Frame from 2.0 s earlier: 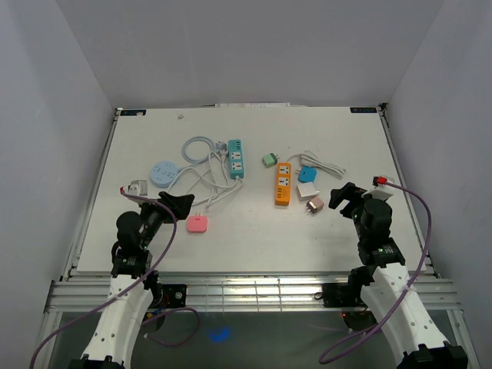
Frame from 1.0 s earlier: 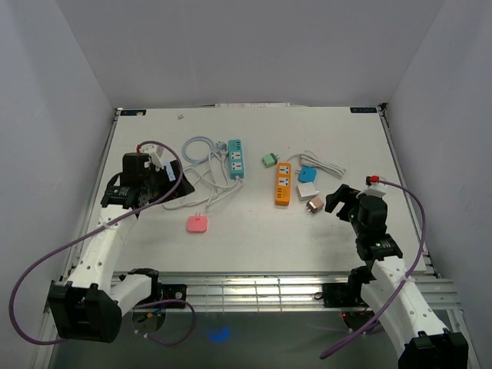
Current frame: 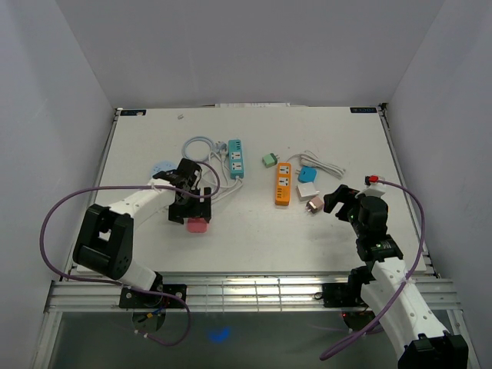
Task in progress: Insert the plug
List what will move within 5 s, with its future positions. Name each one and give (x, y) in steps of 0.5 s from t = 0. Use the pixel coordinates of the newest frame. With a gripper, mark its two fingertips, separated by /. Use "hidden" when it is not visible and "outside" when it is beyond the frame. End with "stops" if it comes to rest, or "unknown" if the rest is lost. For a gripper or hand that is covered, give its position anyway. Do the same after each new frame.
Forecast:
pink plug adapter: (197, 224) (197, 224) (196, 224) (208, 214) (225, 191) (234, 177) (235, 176) (236, 174) (236, 173) (239, 172) (255, 168)
robot's left gripper: (184, 222)/(208, 221) (184, 224)/(208, 223) (187, 224)/(206, 224) (201, 207)/(219, 204) (220, 194)/(235, 186) (233, 178)/(243, 163) (236, 179)/(243, 162) (235, 180)/(241, 163) (235, 180)/(241, 162) (230, 184)/(238, 161) (183, 176)/(193, 154)
robot's right gripper: (326, 196)/(347, 201) (326, 195)/(347, 201) (326, 195)/(347, 201) (311, 195)/(330, 198) (273, 198)/(288, 192) (251, 191)/(266, 183) (234, 173)/(249, 167) (231, 169)/(243, 165) (230, 168)/(237, 166) (233, 169)/(236, 168) (250, 166)/(254, 166)

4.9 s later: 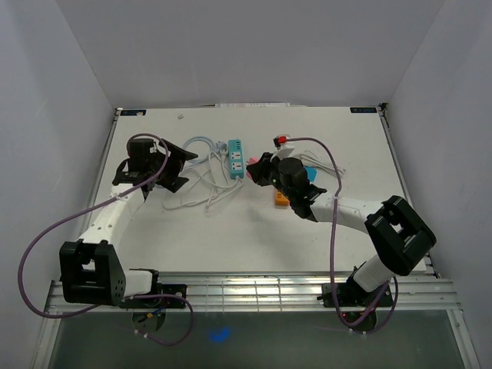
pink plug adapter: (254, 168) (260, 168) (265, 172) (265, 176) (264, 178) (269, 178) (281, 173) (294, 166) (288, 163) (267, 163) (249, 164)
round light blue socket: (164, 174) (164, 174) (165, 174) (180, 178) (205, 181) (217, 183) hidden (220, 184) stops
teal power strip: (236, 159) (236, 159) (236, 159) (238, 160) (244, 159) (248, 159) (249, 156) (247, 153) stops
orange power strip: (283, 184) (283, 184) (283, 184) (283, 184) (283, 184) (283, 184) (283, 184) (289, 183) (294, 183) stops
robot's left gripper: (188, 178)/(197, 156) (147, 173)/(157, 153) (149, 171)/(160, 152) (166, 176)/(180, 160) (192, 184)/(210, 172) (207, 206)/(227, 195) (227, 211)/(241, 205) (273, 214)/(288, 211) (237, 225)/(261, 223) (190, 186)/(208, 172) (196, 176)/(211, 162)
robot's right gripper: (248, 166)/(251, 166) (255, 167)/(258, 167) (260, 172)/(263, 172) (259, 176)/(262, 175) (258, 179)/(261, 178) (262, 181)/(265, 180) (272, 175)/(276, 174) (293, 164)/(297, 163) (291, 166)/(294, 165) (260, 168)/(263, 167) (244, 169)/(246, 167)

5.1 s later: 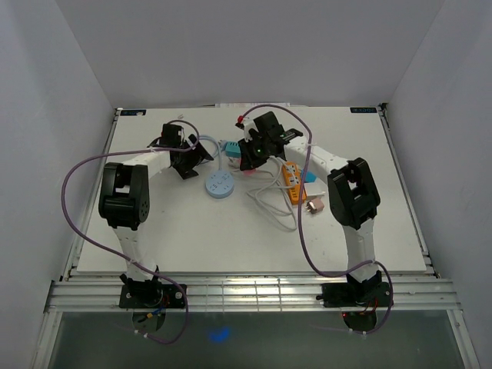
pink plug adapter: (247, 165) (233, 162) (226, 168) (231, 179) (239, 180) (244, 180) (237, 177) (236, 184) (232, 189) stops
round light blue socket: (220, 184) (220, 184) (219, 189) (218, 198) (221, 200) stops
robot's left gripper: (197, 173)/(212, 159) (200, 175)/(213, 161) (203, 181)/(215, 166) (206, 189)/(218, 175) (211, 191)/(223, 178) (209, 174)/(221, 163) (208, 173)/(219, 164) (195, 174)/(202, 165) (200, 180)/(200, 180) (204, 180)/(204, 180) (206, 180)/(206, 180)
robot's right gripper: (241, 168)/(244, 167) (227, 161)/(230, 159) (218, 169)/(220, 168) (225, 184)/(228, 183) (235, 183)/(237, 181) (239, 181)/(242, 179) (231, 181)/(233, 179) (230, 190)/(232, 188) stops

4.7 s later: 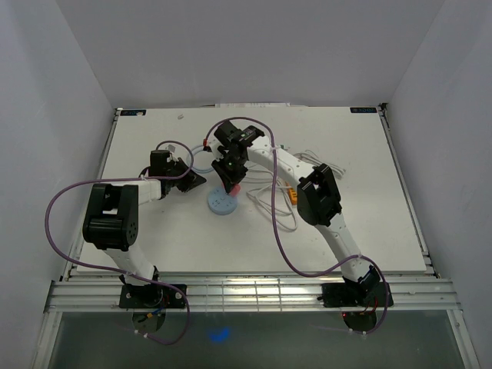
pink plug adapter: (231, 187) (232, 188) (234, 190) (234, 192) (233, 195) stops
robot's left gripper: (205, 180)/(205, 180) (208, 180)/(208, 180) (219, 186)/(219, 186) (219, 191)/(219, 191) (219, 193)/(219, 193) (211, 192)/(211, 192) (201, 200)/(206, 193) (208, 216)/(214, 208) (215, 216)/(219, 211) stops
robot's right gripper: (228, 192)/(230, 190) (228, 193)/(231, 191) (231, 193)/(234, 191) (231, 196)/(234, 194) (230, 199)/(233, 197) stops

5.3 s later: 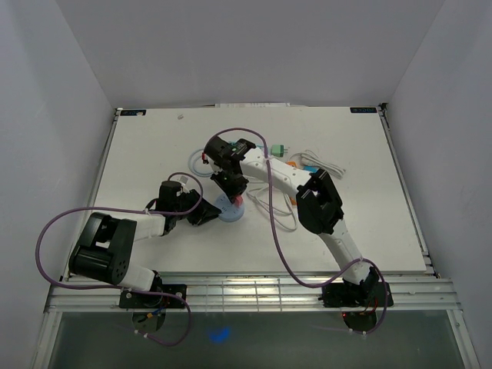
robot's left gripper: (217, 214)/(220, 211) (217, 213)/(220, 210) (217, 213)/(220, 210) (217, 213)/(220, 209) (217, 212)/(220, 209) (217, 211)/(220, 209) (218, 210)/(220, 208) (215, 210)/(218, 207) (208, 207)/(216, 201) (194, 197)/(211, 186) (193, 193)/(209, 182)
robot's right gripper: (232, 202)/(235, 200) (233, 201)/(235, 199) (233, 201)/(236, 199) (234, 200)/(237, 198) (235, 199)/(238, 197) (235, 199)/(238, 197) (237, 199)/(239, 197) (239, 199)/(251, 191) (236, 195)/(254, 183) (273, 173)/(294, 166) (278, 143)/(296, 141)

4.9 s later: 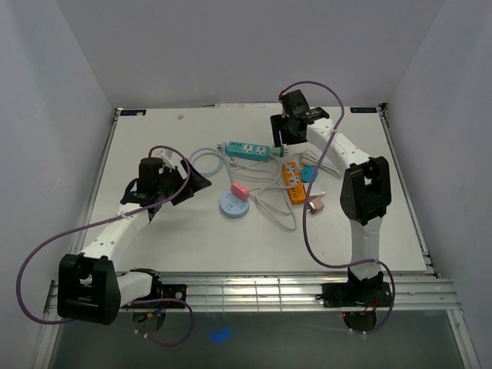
green plug adapter: (278, 151) (278, 151) (278, 151) (277, 151) (275, 148) (266, 147) (262, 148) (257, 148) (244, 152) (223, 167) (212, 184)
robot's left gripper: (193, 193)/(210, 183) (189, 190)/(206, 180) (188, 190)/(205, 180) (191, 192)/(207, 182) (218, 182)/(236, 180) (243, 164)/(265, 168) (245, 149)/(268, 151) (254, 147)/(262, 148) (247, 154)/(256, 155) (220, 167)/(228, 167) (203, 192)/(211, 190)
robot's right gripper: (278, 145)/(296, 142) (277, 145)/(293, 145) (269, 148)/(284, 148) (272, 151)/(284, 151) (268, 136)/(280, 138) (258, 145)/(268, 151) (253, 141)/(261, 147) (251, 142)/(260, 149) (250, 139)/(263, 150) (254, 140)/(270, 144) (235, 191)/(247, 182)

